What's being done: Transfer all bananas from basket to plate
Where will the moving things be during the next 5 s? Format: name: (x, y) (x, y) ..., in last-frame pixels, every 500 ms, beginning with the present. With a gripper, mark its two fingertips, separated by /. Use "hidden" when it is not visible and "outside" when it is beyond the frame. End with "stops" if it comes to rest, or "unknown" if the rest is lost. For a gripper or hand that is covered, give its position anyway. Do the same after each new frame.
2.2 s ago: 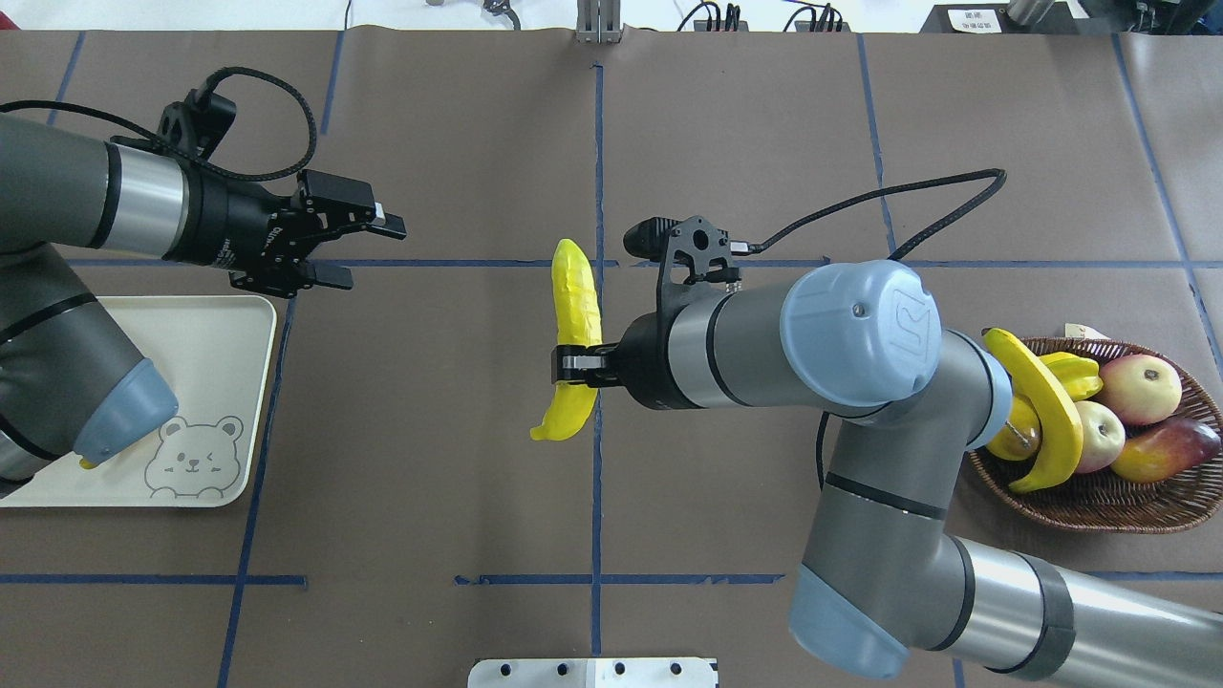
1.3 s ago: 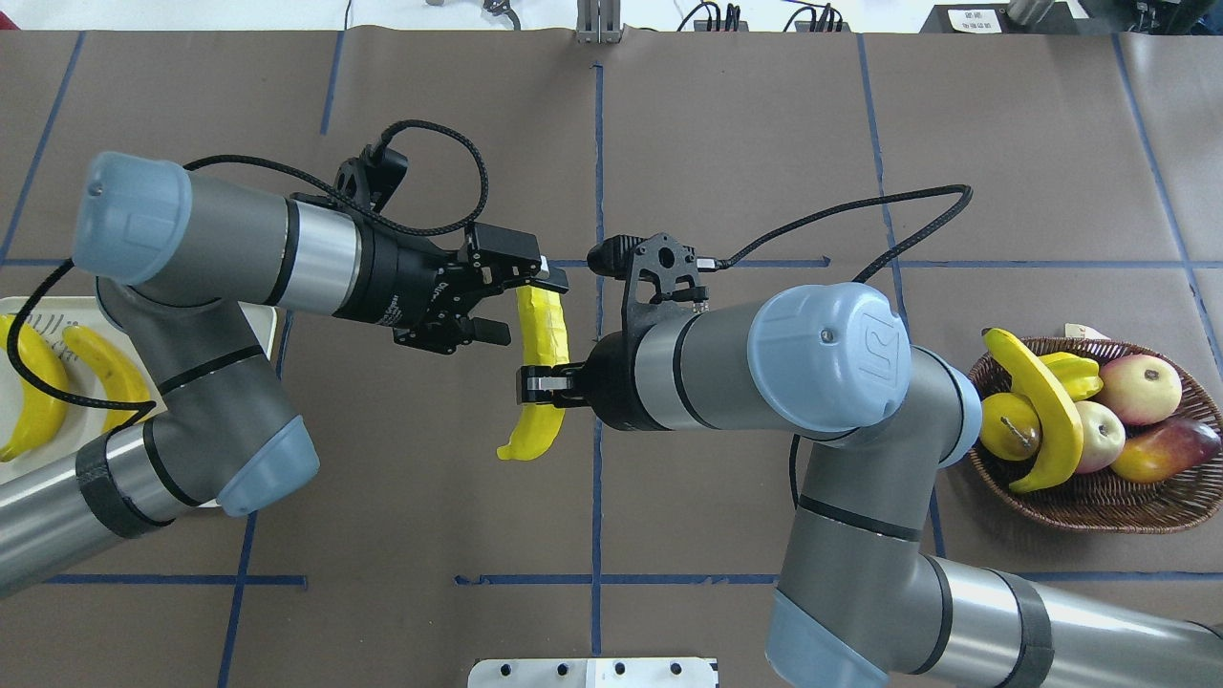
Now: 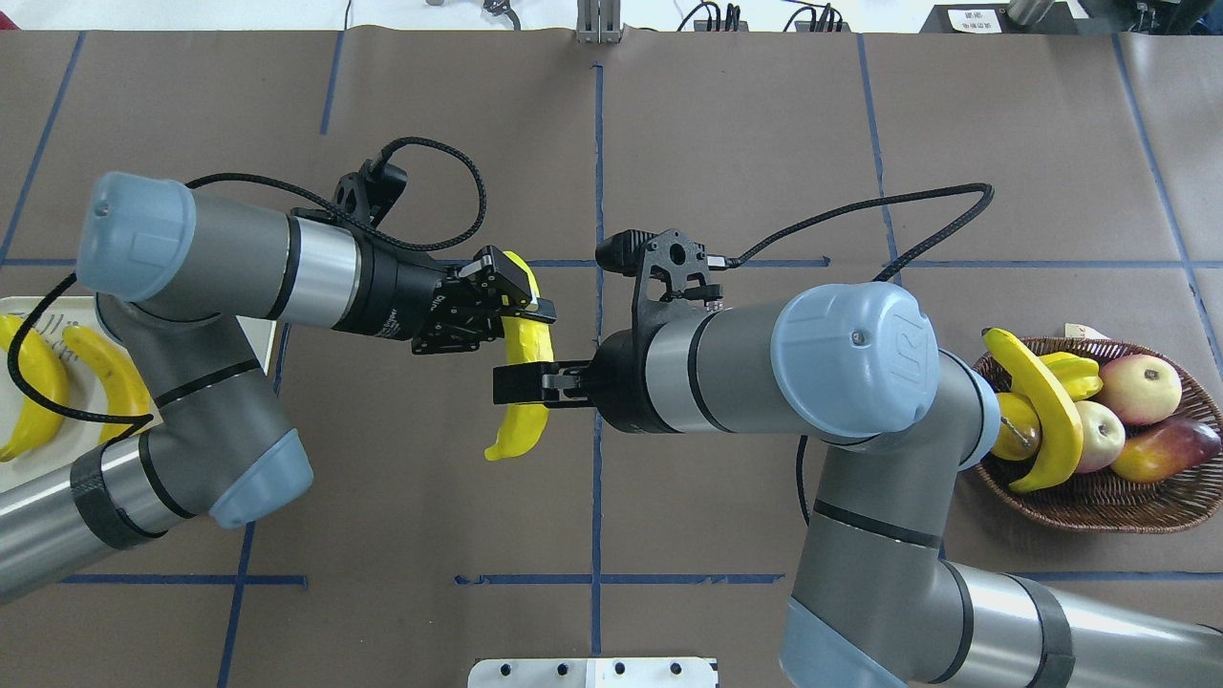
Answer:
bright yellow banana: (524, 355) (364, 347) (231, 354) (163, 369) stops
robot's left gripper: (533, 330)/(552, 314) (393, 286)/(412, 271) (223, 329)/(246, 317) (152, 345)/(177, 334) (104, 343)/(164, 322) (107, 337)/(180, 311) (148, 311)/(217, 279) (172, 302)/(239, 265) stops
robot's right gripper: (501, 390)/(585, 390) (531, 375)/(614, 379) (541, 360)/(623, 370) (542, 358)/(624, 373) (544, 356)/(626, 371) (604, 343)/(684, 361) (794, 376)/(872, 377) (961, 379)/(1034, 367) (1045, 389)/(1106, 381) (1049, 391)/(1110, 387) (1032, 393)/(1087, 390)

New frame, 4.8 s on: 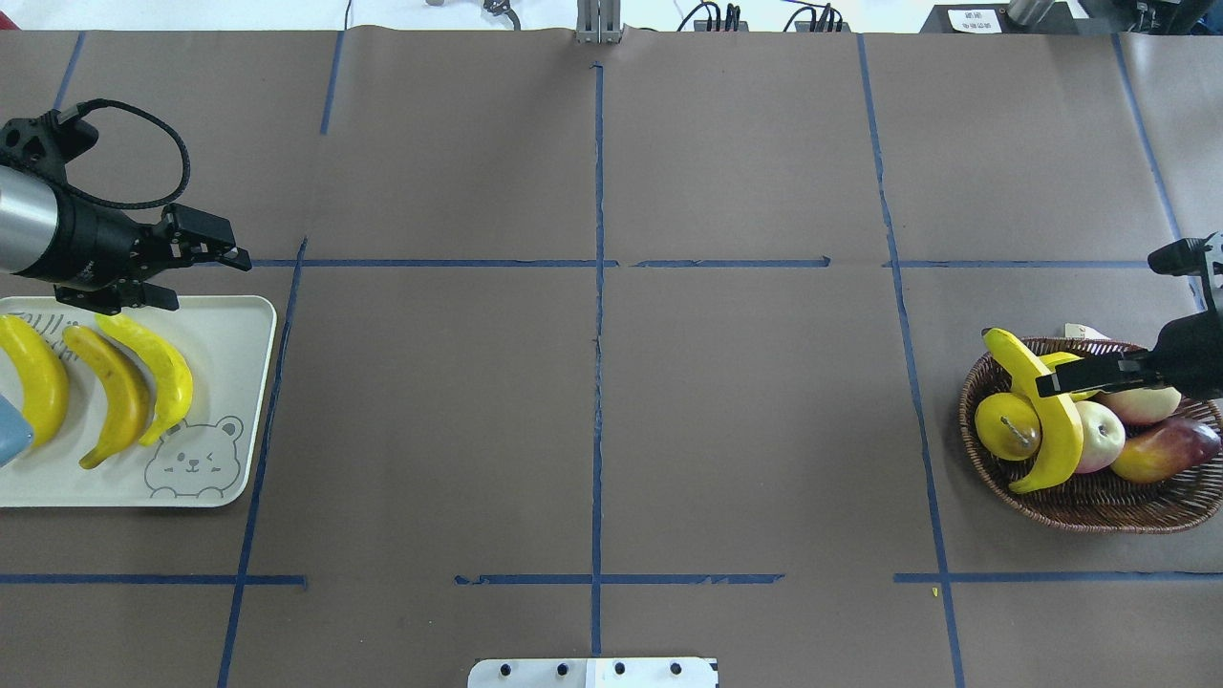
thick golden yellow banana: (1045, 409) (1045, 409) (1045, 409) (1042, 412) (1043, 412) (1038, 400) (939, 360) (773, 332) (695, 352) (617, 371) (556, 386)
robot's left gripper: (179, 300)/(246, 263) (179, 299)/(246, 263) (179, 299)/(246, 262) (179, 299)/(246, 263) (179, 299)/(246, 264) (179, 300)/(246, 264) (191, 300)/(257, 265) (267, 286)/(328, 243) (372, 294)/(426, 241) (451, 314)/(508, 259) (507, 344)/(566, 294)
robot's right gripper: (1039, 389)/(1099, 386) (1028, 400)/(1081, 396) (1023, 412)/(1077, 407) (1024, 414)/(1067, 411) (1032, 414)/(1056, 412) (1038, 403)/(1060, 401) (933, 345)/(955, 345) (726, 333)/(751, 338) (590, 376)/(619, 382) (553, 398)/(583, 403) (546, 396)/(576, 401)

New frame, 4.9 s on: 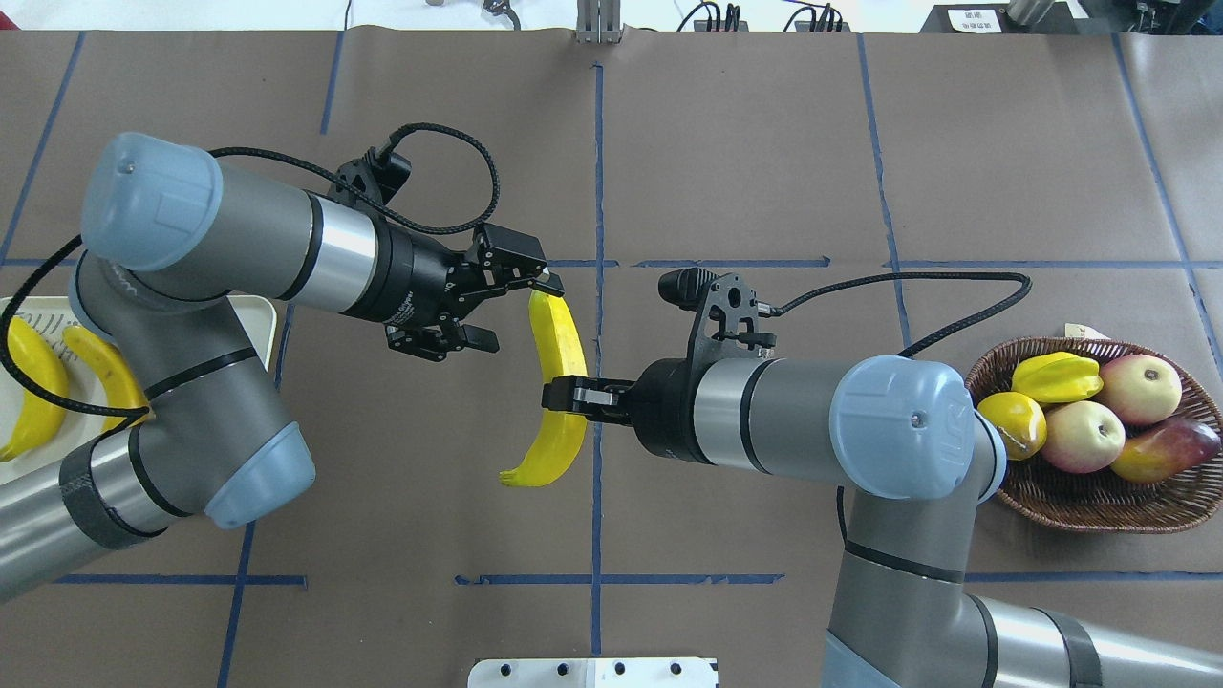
thick golden yellow banana: (556, 386) (556, 387) (556, 388) (555, 387) (532, 376) (411, 373) (289, 369) (203, 369) (203, 375) (204, 381) (204, 386)
robot's left gripper: (499, 340)/(558, 289) (524, 368)/(584, 321) (540, 371)/(591, 332) (562, 361)/(583, 345) (537, 344)/(558, 328) (392, 314)/(414, 301) (233, 332)/(257, 324) (208, 340)/(232, 333) (194, 350)/(218, 342) (190, 356)/(215, 348) (165, 354)/(231, 333)
robot's right gripper: (546, 396)/(576, 401) (545, 396)/(575, 401) (545, 396)/(575, 401) (534, 394)/(592, 404) (531, 391)/(604, 404) (541, 378)/(614, 392) (583, 358)/(655, 375) (707, 299)/(778, 314) (792, 252)/(865, 262) (838, 227)/(910, 235) (954, 197)/(1030, 190)

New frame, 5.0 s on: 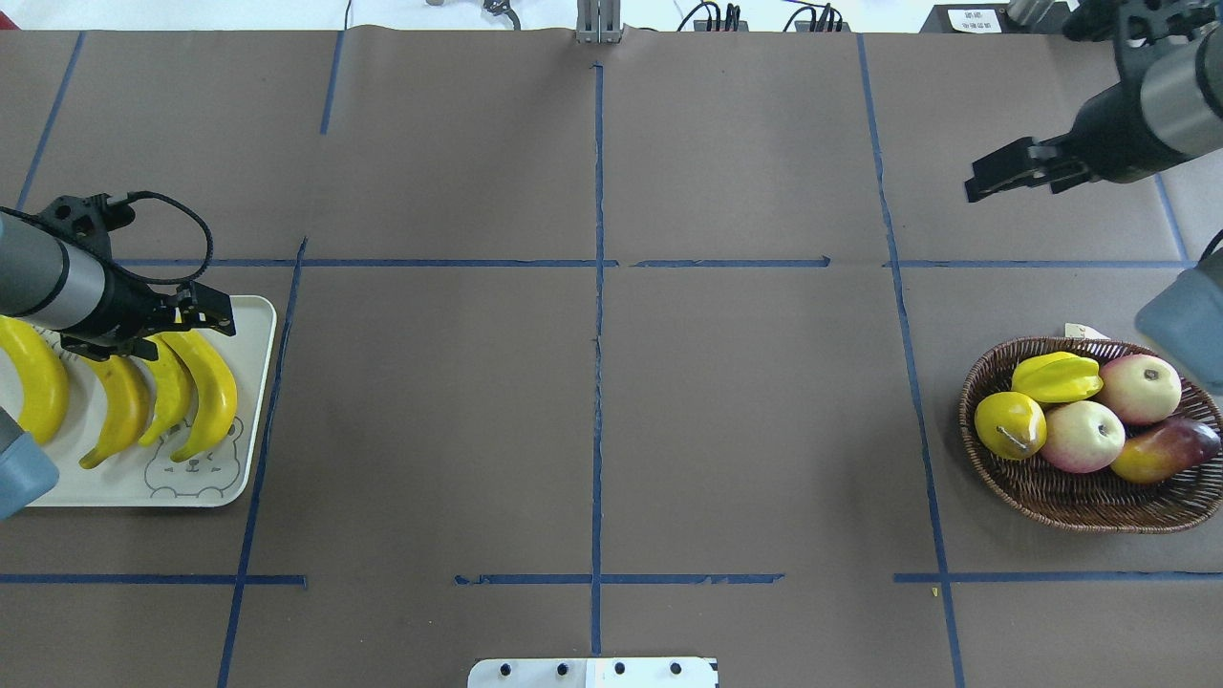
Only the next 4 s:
robot's left gripper: (162, 353)/(229, 331) (64, 293)/(141, 281) outside outside outside outside outside outside outside
robot's right gripper: (966, 195)/(1043, 187) (1147, 175)/(1221, 154) outside outside outside outside stops

